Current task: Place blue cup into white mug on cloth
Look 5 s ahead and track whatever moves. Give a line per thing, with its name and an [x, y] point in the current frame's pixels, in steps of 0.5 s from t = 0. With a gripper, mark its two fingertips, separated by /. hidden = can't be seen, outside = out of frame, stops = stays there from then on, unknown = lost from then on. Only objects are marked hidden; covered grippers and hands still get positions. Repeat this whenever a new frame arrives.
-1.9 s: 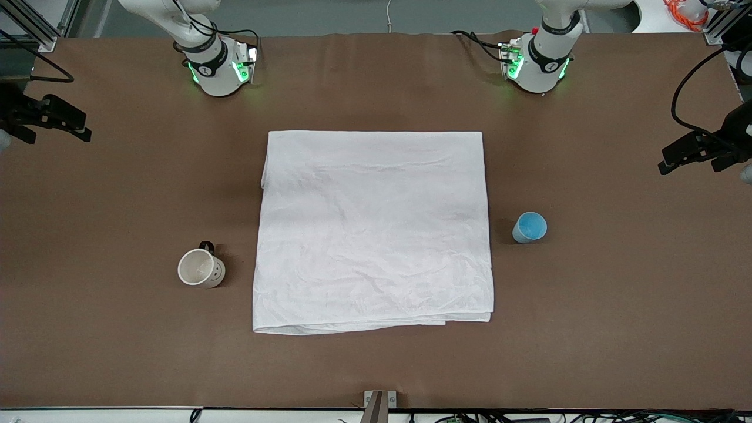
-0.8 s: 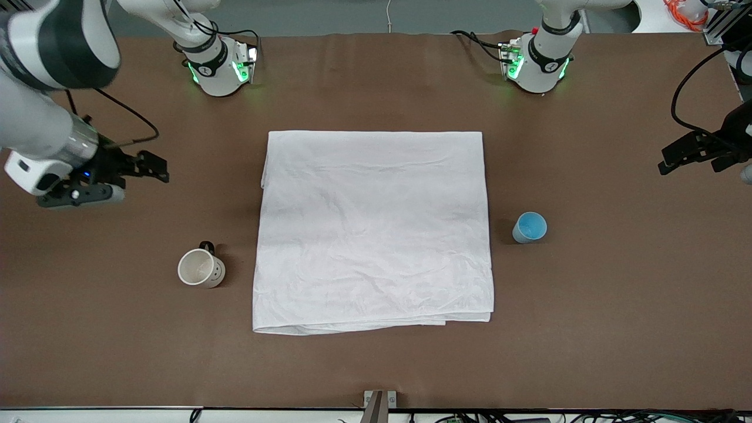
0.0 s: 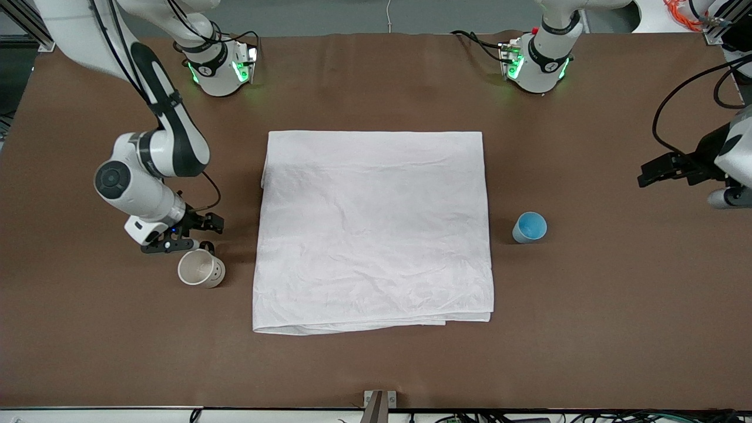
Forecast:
white mug: [201, 267] [202, 269] [204, 271] [206, 273] [206, 273] [223, 267] [310, 228] [355, 222] stops
robot's left gripper: [641, 183]/[687, 181] [599, 207]/[641, 208] [521, 230]/[558, 235] [505, 225]/[538, 228] [498, 223]/[530, 225] [498, 223]/[528, 224] [503, 224]/[525, 225] [509, 226]/[518, 226] [514, 227]/[515, 227] [517, 232]/[518, 232] [525, 235]/[526, 235]
robot's right gripper: [187, 234]/[218, 231] [190, 248]/[220, 245] [193, 250]/[223, 247] [202, 254]/[215, 253] [205, 254]/[212, 254] [215, 250]/[221, 250] [319, 205]/[326, 205] [354, 204]/[361, 204] [351, 204]/[367, 205] [341, 195]/[373, 196] [253, 168]/[292, 170]

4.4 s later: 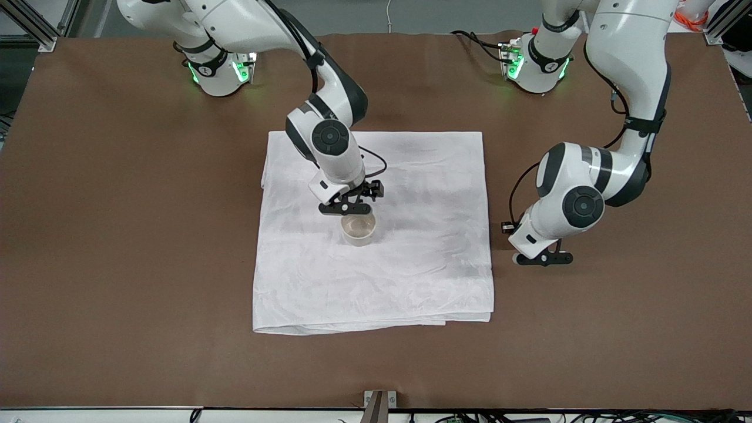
blue cup: hidden hidden hidden [410, 220] [372, 212] [365, 214] [364, 218] stops
robot's left gripper: [516, 231]/[517, 231] [527, 235]/[528, 235] [460, 227]/[462, 228] [397, 212]/[399, 213] [357, 202]/[358, 203] [354, 203]/[356, 204] [356, 206]/[357, 207] [354, 210]/[355, 211] [352, 211]/[357, 215] [346, 210]/[354, 217] [383, 205]/[394, 212]
robot's right gripper: [341, 197]/[373, 198] [280, 169]/[319, 172] [110, 162]/[153, 162] [87, 145]/[132, 145] [63, 144]/[109, 146] [51, 154]/[101, 154] [42, 149]/[92, 149] [35, 146]/[85, 146] stops

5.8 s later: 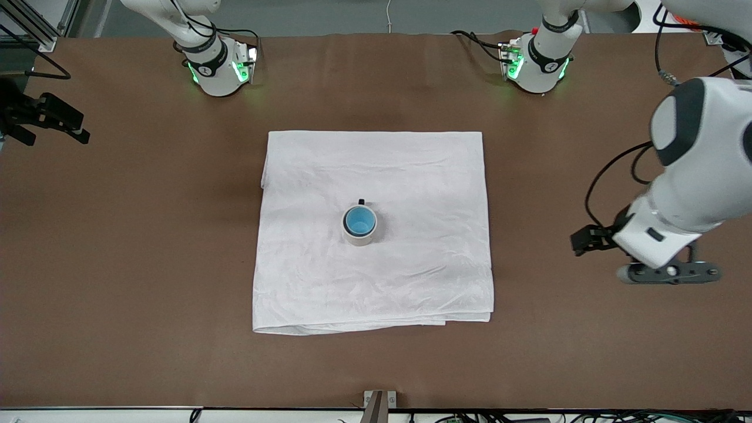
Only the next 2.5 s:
robot's left gripper: [578, 252]/[624, 251] [668, 237]/[718, 230] [687, 209]/[740, 203] [685, 207]/[735, 200] [671, 192]/[719, 186] [666, 191]/[714, 186]

